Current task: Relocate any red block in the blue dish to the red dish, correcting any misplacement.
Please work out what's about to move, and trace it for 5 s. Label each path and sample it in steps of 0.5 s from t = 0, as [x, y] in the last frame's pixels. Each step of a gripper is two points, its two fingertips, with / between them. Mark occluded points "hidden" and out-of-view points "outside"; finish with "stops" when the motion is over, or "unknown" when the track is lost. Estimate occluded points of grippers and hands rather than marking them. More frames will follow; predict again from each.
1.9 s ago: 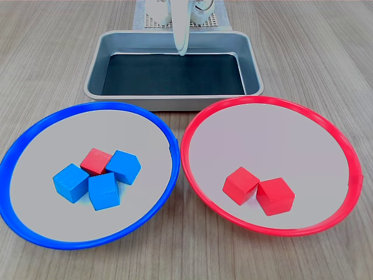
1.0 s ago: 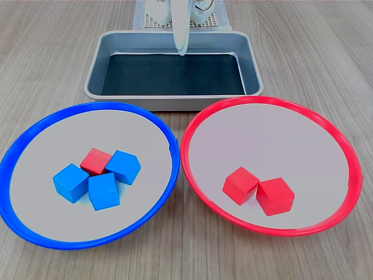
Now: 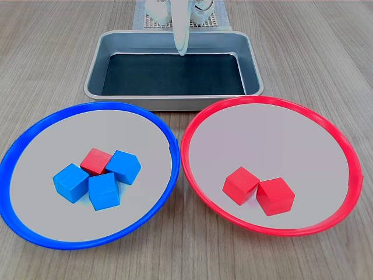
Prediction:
red block: [96, 163] [96, 163] [96, 163] [96, 163] [96, 163] [96, 163] [96, 164] [96, 163] [107, 150] [105, 148] [117, 127]
blue block: [71, 183] [71, 183] [71, 183] [71, 183] [71, 183] [71, 183] [71, 184] [71, 183] [80, 173] stops
white robot gripper: [180, 50]/[182, 54] [180, 50]/[182, 54] [153, 41]/[155, 46] [119, 71]/[123, 74] [92, 131]/[100, 127] [87, 149]/[103, 136] [83, 167]/[105, 145] [87, 173]/[111, 149] [97, 161]/[115, 146] [93, 160]/[114, 145] [103, 140]/[123, 121]

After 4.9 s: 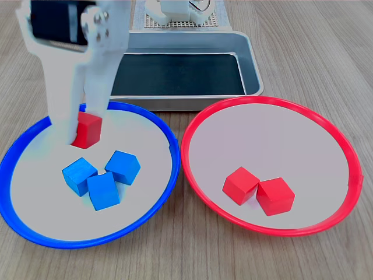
red block: [85, 129] [247, 117] [258, 134] [262, 148] [267, 163] [268, 166] stops
white robot gripper: [66, 142]/[93, 123] [251, 132]/[241, 114] [265, 148]/[252, 129] [266, 155]/[252, 137] [267, 162]/[251, 144] [206, 87]/[201, 85] [117, 15]/[124, 25] outside [173, 12]/[176, 19] [174, 24]/[177, 30] [175, 35]/[178, 40]

